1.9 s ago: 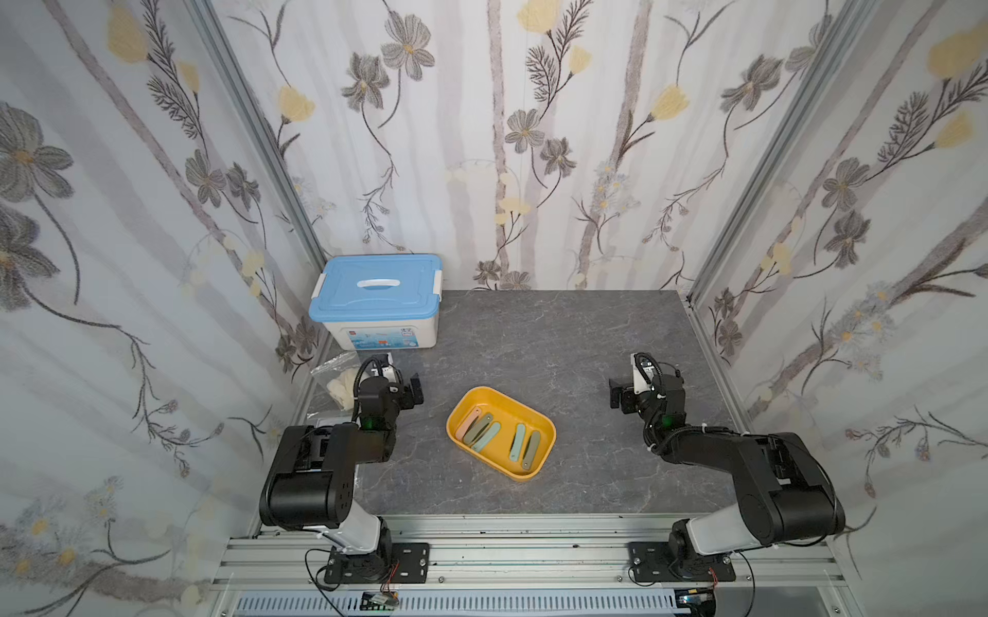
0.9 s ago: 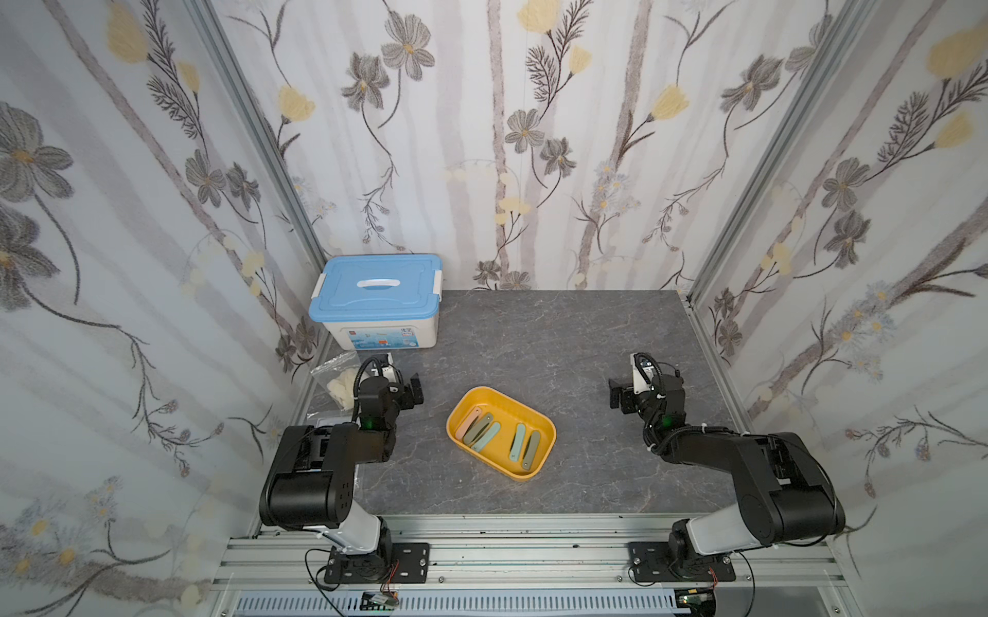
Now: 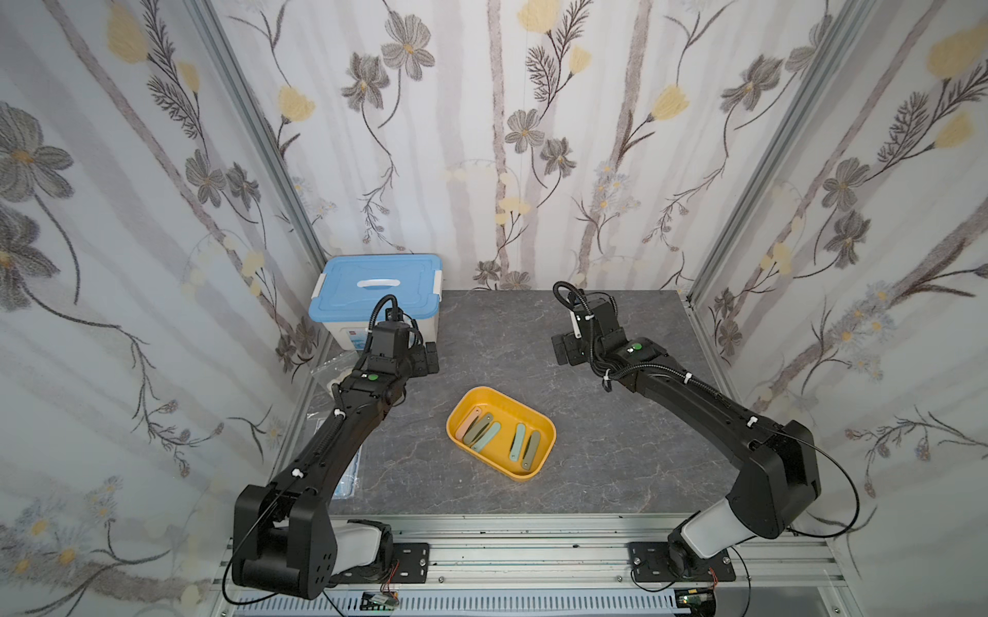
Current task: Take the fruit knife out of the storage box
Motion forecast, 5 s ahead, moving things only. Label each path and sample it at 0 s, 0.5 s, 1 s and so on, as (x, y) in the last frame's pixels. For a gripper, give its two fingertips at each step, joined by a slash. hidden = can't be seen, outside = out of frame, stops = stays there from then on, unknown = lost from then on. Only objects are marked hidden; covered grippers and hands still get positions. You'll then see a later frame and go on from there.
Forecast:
yellow storage box: (500, 432) (500, 432) (500, 432) (510, 417) (516, 404) (517, 395) stops
mint folding fruit knife: (517, 443) (517, 443) (517, 443) (524, 424) (528, 406) (528, 393) stops
pale blue folding fruit knife: (486, 437) (486, 437) (486, 437) (496, 425) (503, 414) stops
olive folding fruit knife: (531, 449) (531, 449) (531, 449) (539, 426) (542, 403) (540, 387) stops
olive folding fruit knife: (477, 429) (477, 429) (477, 429) (485, 421) (491, 414) stops
pink folding fruit knife: (466, 424) (466, 424) (466, 424) (473, 419) (479, 415) stops
left gripper: (434, 344)/(438, 370) (448, 382)/(452, 407) (462, 420)/(465, 444) (465, 414)/(469, 437) (474, 399)/(477, 420) (483, 380)/(484, 398) (477, 381)/(479, 398) (476, 383)/(477, 400) (477, 377)/(478, 395) stops
right gripper: (553, 338)/(559, 364) (535, 390)/(547, 403) (517, 443)/(536, 441) (515, 408)/(535, 407) (514, 377)/(534, 377) (513, 369)/(533, 368) (517, 387)/(536, 384) (520, 396)/(538, 391) stops

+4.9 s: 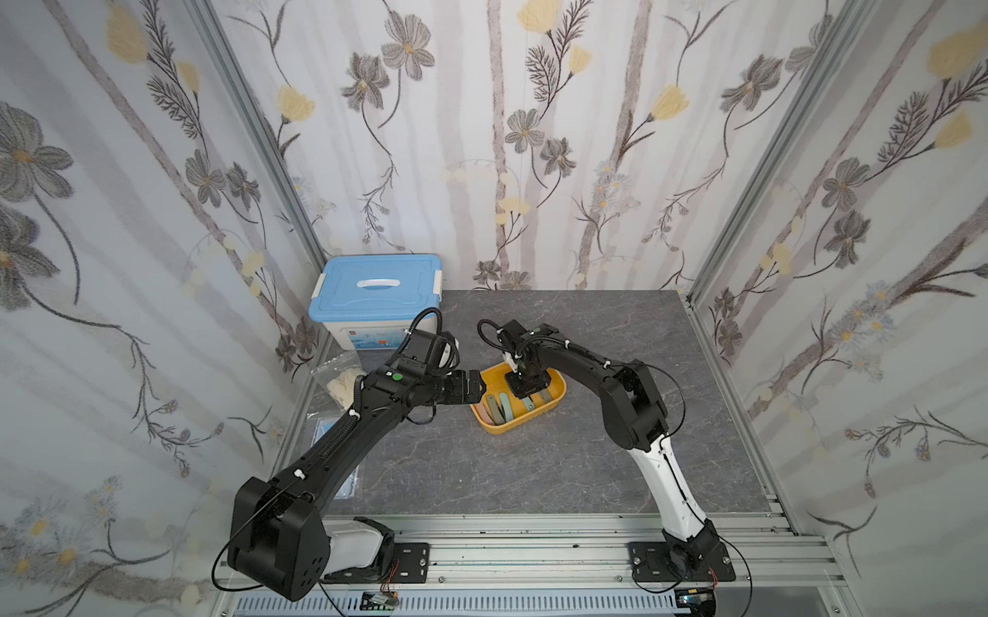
mint folding fruit knife: (525, 396) (525, 395) (526, 394) (527, 387) (547, 368) (584, 362) (604, 369) stops
left gripper: (483, 378)/(483, 396) (487, 383)/(486, 397) (490, 387)/(489, 398) (494, 384)/(492, 395) (515, 370)/(514, 381) (554, 352)/(555, 365) (577, 347)/(578, 362) (580, 348)/(582, 363) (567, 349)/(569, 364) (522, 375)/(523, 390) (492, 407)/(492, 421)
right gripper: (519, 396)/(531, 392) (519, 395)/(530, 392) (519, 394)/(530, 391) (521, 385)/(532, 382) (541, 365)/(553, 362) (578, 359)/(591, 359) (597, 366)/(610, 366) (599, 368)/(613, 368) (592, 361)/(609, 361) (555, 365)/(573, 363) (513, 392)/(532, 387)

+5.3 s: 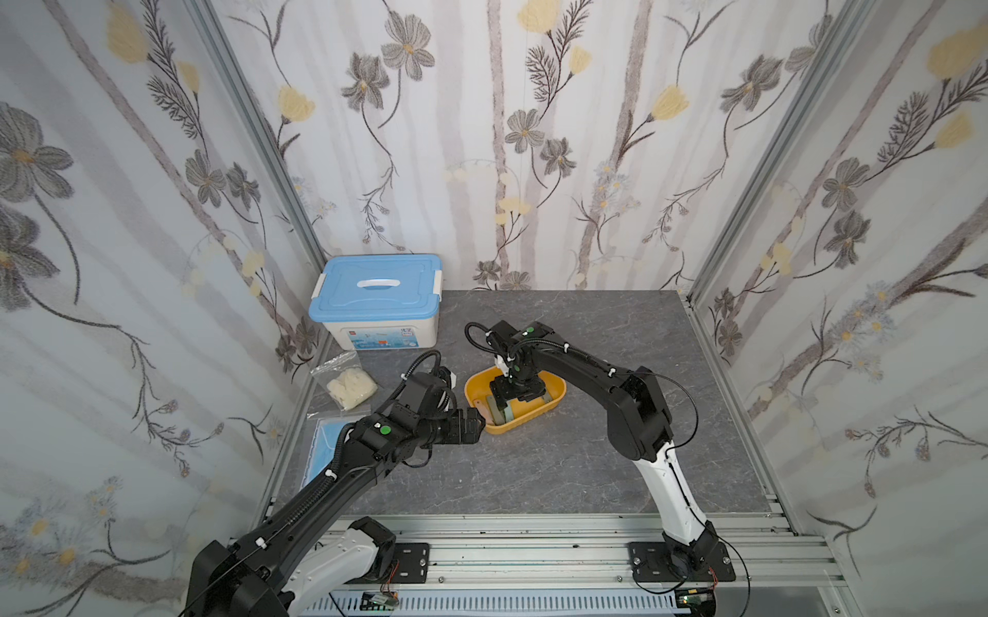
pale blue folding fruit knife: (506, 407) (506, 407) (508, 404) (514, 401) (514, 401) (514, 401) (515, 400) (518, 398) (528, 386) (540, 370) (571, 361)
left gripper: (483, 418)/(482, 432) (482, 418)/(480, 432) (482, 420)/(480, 433) (482, 421)/(480, 435) (483, 421)/(482, 435) (483, 421)/(482, 435) (483, 420)/(482, 434) (485, 415)/(484, 429) (497, 392)/(496, 405) (511, 364)/(511, 375) (550, 336)/(550, 349)
right gripper: (499, 406)/(517, 400) (500, 409)/(517, 403) (502, 404)/(514, 400) (506, 398)/(519, 395) (506, 400)/(519, 396) (507, 399)/(519, 396) (508, 398)/(520, 395) (510, 396)/(522, 393) (520, 380)/(533, 378) (533, 361)/(545, 359) (565, 353)/(577, 352)

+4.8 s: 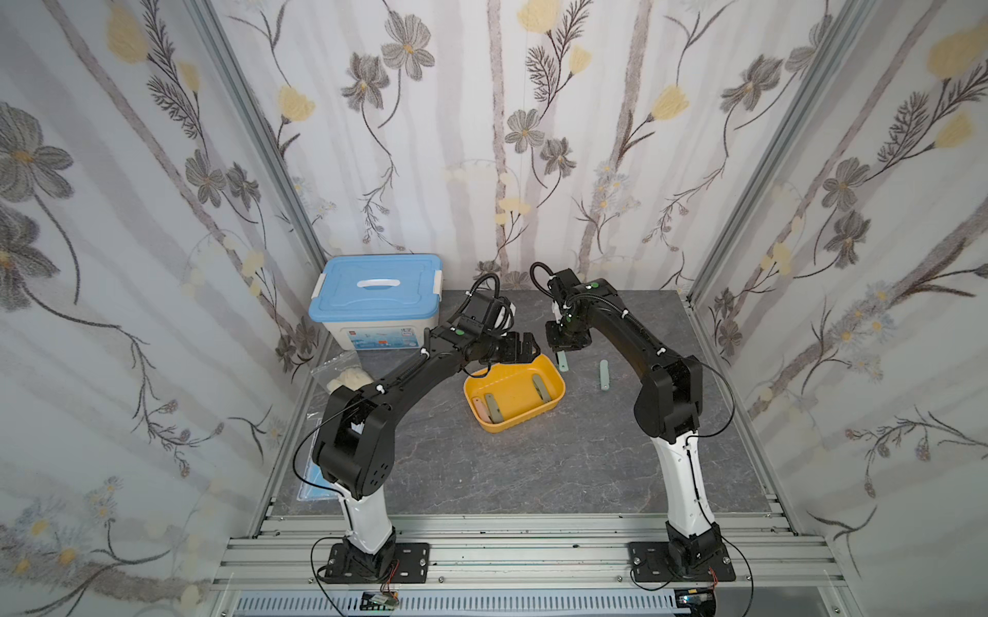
pale blue folding fruit knife: (562, 358) (585, 366) (586, 373) stops
left gripper: (539, 342)/(539, 355) (567, 327)/(567, 339) (569, 330)/(569, 343) (559, 326)/(559, 338) (529, 344)/(529, 356) (503, 376)/(503, 387) stops
right gripper: (556, 350)/(568, 349) (579, 358)/(591, 358) (580, 366)/(592, 366) (577, 363)/(594, 363) (553, 360)/(572, 358) (530, 380)/(548, 377) (528, 390)/(548, 385) stops

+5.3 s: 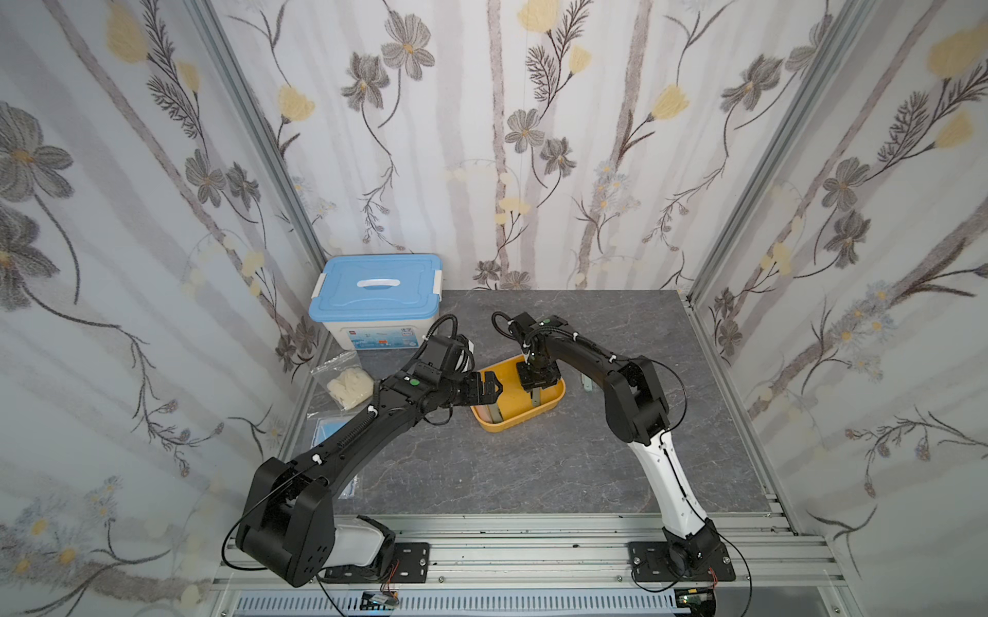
olive folding fruit knife: (536, 390) (536, 390) (535, 384) (538, 370) (561, 354) (571, 364) (571, 372) (570, 373) (570, 373) hidden (570, 373)
left gripper: (502, 383)/(502, 393) (500, 383)/(500, 393) (502, 377)/(502, 387) (513, 357)/(513, 368) (537, 332)/(537, 343) (552, 329)/(552, 340) (552, 328)/(552, 338) (535, 332)/(535, 343) (497, 359)/(497, 370) (474, 402)/(472, 412) (474, 404)/(472, 415)
right gripper: (528, 390)/(540, 387) (528, 389)/(540, 387) (527, 382)/(539, 380) (530, 365)/(542, 363) (555, 348)/(567, 348) (565, 359)/(577, 359) (563, 365)/(578, 365) (548, 364)/(566, 364) (517, 373)/(535, 371) (490, 399)/(508, 394) (487, 410)/(504, 405)

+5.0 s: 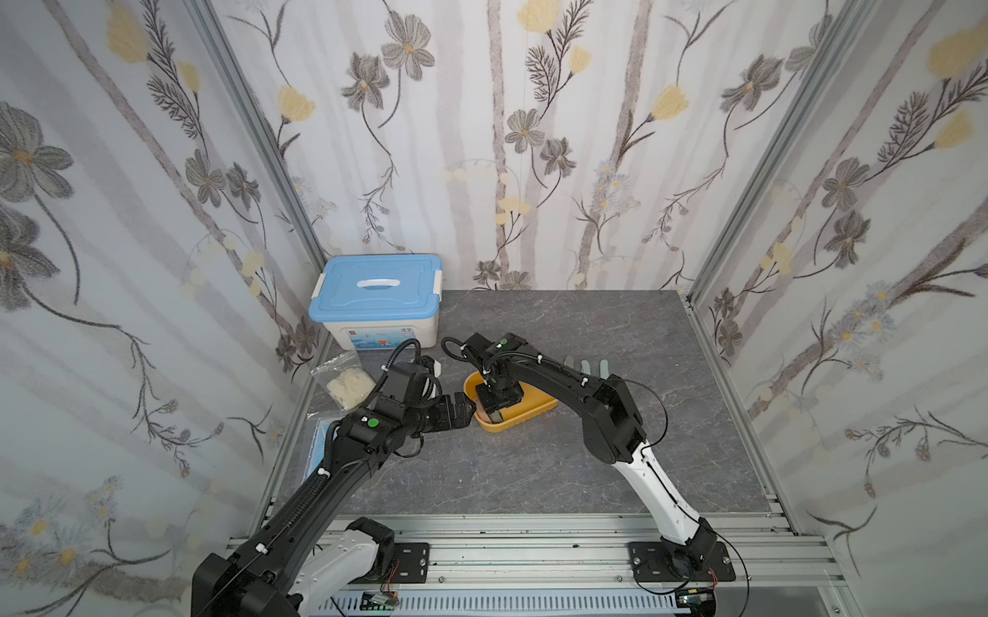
olive folding fruit knife: (492, 409) (498, 406) (507, 401) (506, 401) (507, 401) (509, 400) (510, 399) (511, 398) (513, 395) (517, 389) (523, 383)
left gripper: (474, 404)/(472, 415) (474, 404)/(472, 415) (475, 403)/(474, 414) (479, 400)/(477, 410) (479, 399)/(477, 410) (480, 398)/(479, 409) (480, 397)/(479, 408) (482, 393)/(480, 403) (484, 390)/(482, 400) (487, 383)/(486, 394) (494, 372)/(494, 383)
right gripper: (486, 410)/(503, 406) (492, 406)/(507, 401) (500, 399)/(514, 396) (499, 401)/(513, 398) (500, 399)/(513, 398) (502, 398)/(514, 395) (502, 398)/(514, 394) (504, 396)/(516, 393) (505, 392)/(517, 389) (509, 386)/(521, 383) (516, 379)/(528, 376)

